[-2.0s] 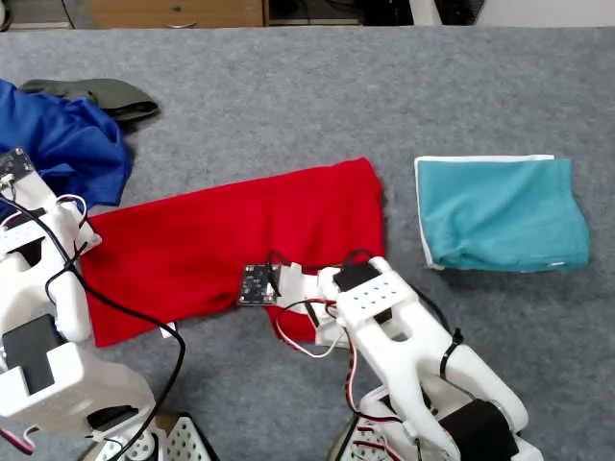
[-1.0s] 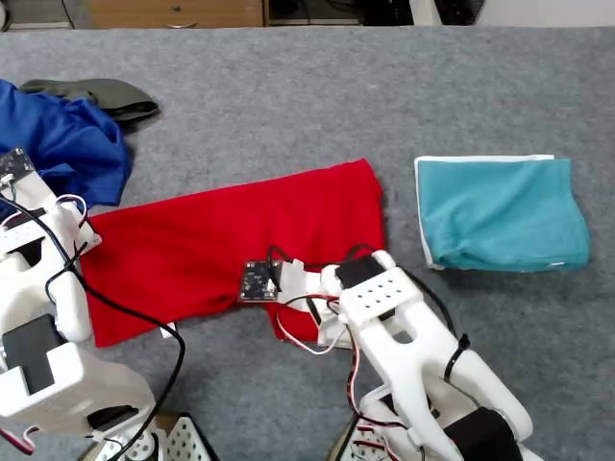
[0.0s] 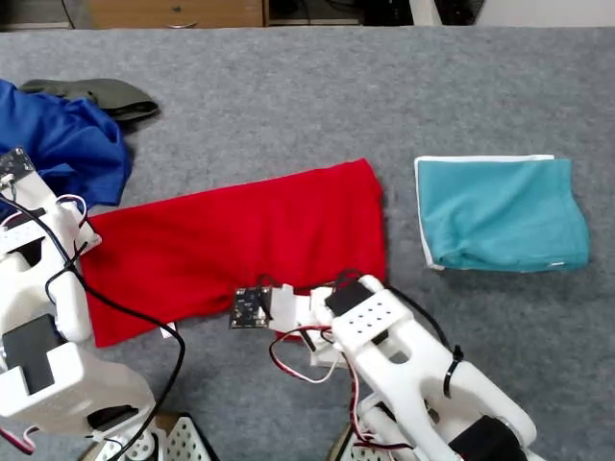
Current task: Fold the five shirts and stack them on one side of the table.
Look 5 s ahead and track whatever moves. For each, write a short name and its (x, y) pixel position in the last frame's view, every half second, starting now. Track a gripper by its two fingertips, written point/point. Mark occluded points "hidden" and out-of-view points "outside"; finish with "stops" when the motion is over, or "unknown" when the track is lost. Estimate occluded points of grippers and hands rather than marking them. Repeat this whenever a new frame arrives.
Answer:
red shirt: (245, 252) (245, 252) (245, 254) (243, 252) (235, 248) stops
left gripper: (77, 259)/(90, 252) (77, 259)/(90, 252) (77, 259)/(90, 252) (77, 259)/(90, 252) (77, 259)/(90, 252) (77, 259)/(90, 252) (77, 259)/(90, 252) (77, 259)/(90, 252) (77, 259)/(90, 252) (71, 258)/(88, 248) (61, 256)/(85, 241)
right gripper: (294, 341)/(293, 322) (294, 340)/(292, 322) (294, 327)/(293, 319) (293, 293)/(292, 286) (281, 250)/(279, 243) (281, 233)/(278, 226) (276, 218)/(274, 209) (273, 208)/(275, 195) (270, 198)/(276, 182) (284, 187)/(294, 170) (309, 175)/(322, 160)

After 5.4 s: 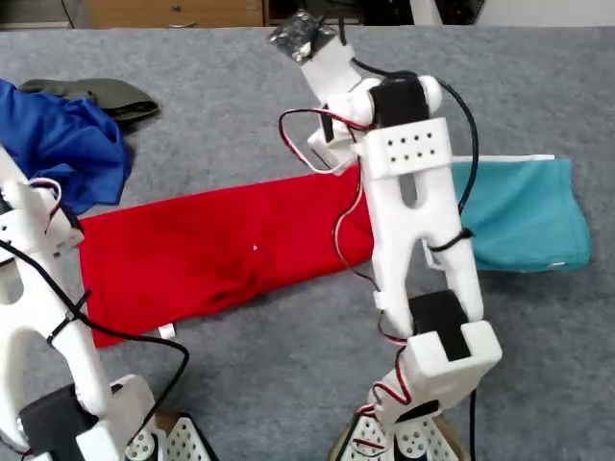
red shirt: (233, 247) (233, 247) (233, 247) (234, 247) (235, 247) (255, 237) (278, 233) (298, 226) stops
left gripper: (53, 255)/(82, 236) (64, 267)/(94, 254) (76, 276)/(105, 269) (94, 276)/(113, 272) (111, 275)/(120, 275) (178, 218)/(187, 217) (273, 211)/(282, 213) (332, 204)/(340, 206) (350, 198)/(366, 198) (253, 135)/(280, 133) (107, 160)/(136, 147)
right gripper: (329, 165)/(344, 152) (320, 173)/(335, 161) (319, 176)/(335, 167) (348, 165)/(364, 157) (377, 154)/(394, 147) (505, 135)/(524, 137) (582, 146)/(601, 154) (582, 146)/(601, 154) (582, 146)/(601, 154) (495, 146)/(514, 146) (325, 177)/(341, 166)

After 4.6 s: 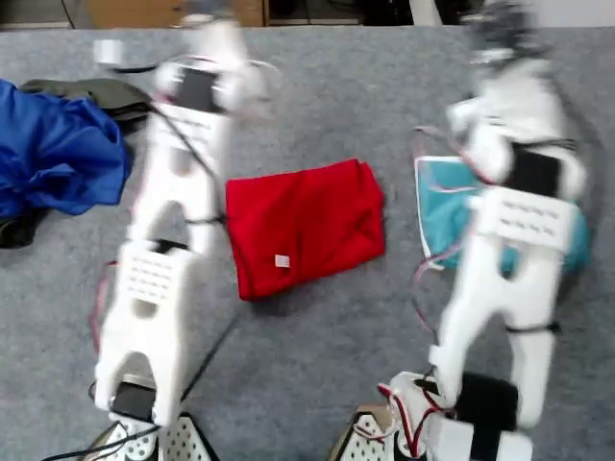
left gripper: (229, 120)/(258, 117) (103, 166)/(131, 154) (105, 191)/(130, 182) (128, 201)/(151, 191) (138, 203)/(159, 189) (143, 204)/(162, 192) (143, 204)/(162, 191) (143, 204)/(162, 191) (143, 204)/(162, 191) (144, 204)/(163, 192) (161, 207)/(180, 196)
right gripper: (473, 146)/(492, 144) (311, 182)/(327, 171) (274, 207)/(286, 195) (283, 220)/(292, 210) (290, 223)/(297, 215) (298, 224)/(304, 218) (313, 225)/(319, 219) (363, 247)/(370, 240) (335, 235)/(346, 225) (353, 258)/(362, 251) (355, 252)/(366, 242)

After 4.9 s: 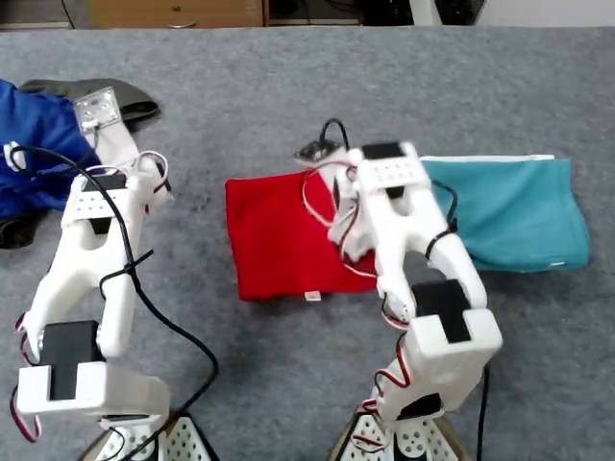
left gripper: (148, 206)/(167, 194) (213, 209)/(233, 204) (220, 214)/(234, 210) (218, 192)/(234, 187) (215, 185)/(233, 180) (215, 211)/(231, 206) (214, 205)/(230, 201) (215, 202)/(231, 197) (217, 213)/(233, 209) (217, 213)/(233, 209) (208, 188)/(225, 184)
right gripper: (353, 264)/(363, 255) (365, 204)/(379, 193) (360, 204)/(372, 195) (361, 182)/(378, 172) (362, 171)/(382, 160) (363, 187)/(379, 176) (366, 171)/(385, 161) (368, 195)/(388, 184) (370, 260)/(387, 248) (386, 257)/(404, 245) (402, 257)/(423, 243)

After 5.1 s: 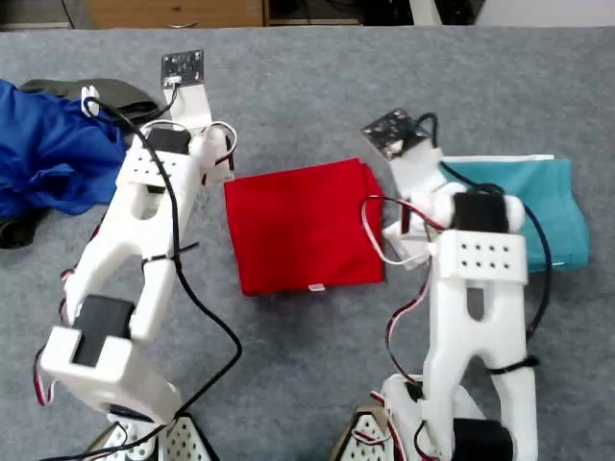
red shirt: (305, 227) (305, 227) (305, 227) (304, 226) (303, 225) (302, 224) (304, 218) (310, 207) (342, 187) (428, 186) (484, 194)
left gripper: (206, 182)/(223, 179) (188, 200)/(205, 194) (171, 217)/(187, 210) (157, 231)/(172, 223) stops
right gripper: (406, 257)/(427, 243) (388, 261)/(414, 252) (371, 264)/(402, 261) (358, 265)/(390, 267) (359, 258)/(382, 260) (360, 250)/(374, 252) (363, 235)/(371, 238) (368, 211)/(377, 214) (393, 182)/(402, 185) (471, 183)/(480, 186) (534, 194)/(542, 199)

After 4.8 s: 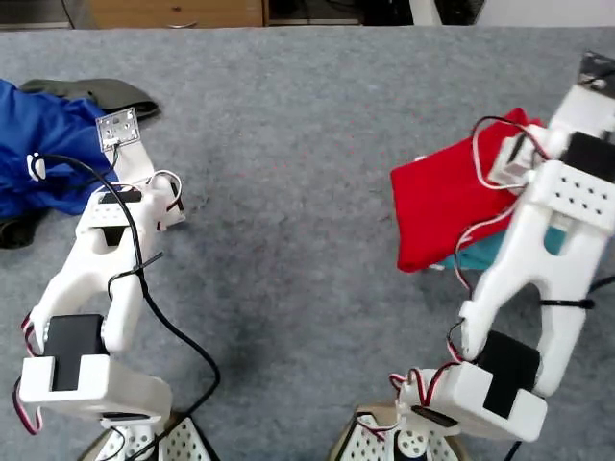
red shirt: (469, 189) (501, 200) (509, 209) (511, 230) stops
blue shirt with white logo: (50, 154) (50, 154) (50, 154) (50, 154) (50, 154) (50, 155) (46, 152) (80, 169) (127, 201) (175, 235) (182, 245)
left gripper: (157, 231)/(172, 223) (157, 231)/(172, 223) (157, 231)/(172, 223) (144, 229)/(160, 220) (79, 219)/(98, 207) (15, 209)/(35, 195) outside (73, 115)/(85, 108) (79, 168)/(105, 146) (87, 235)/(130, 194) (49, 279)/(78, 243)
right gripper: (517, 187)/(526, 191) (554, 203)/(561, 208) (562, 211)/(571, 217) (551, 209)/(566, 218) (492, 189)/(511, 195) (433, 169)/(456, 173) (421, 167)/(445, 170) (421, 166)/(445, 169) (375, 176)/(399, 172) (317, 188)/(342, 176) (259, 220)/(283, 204)

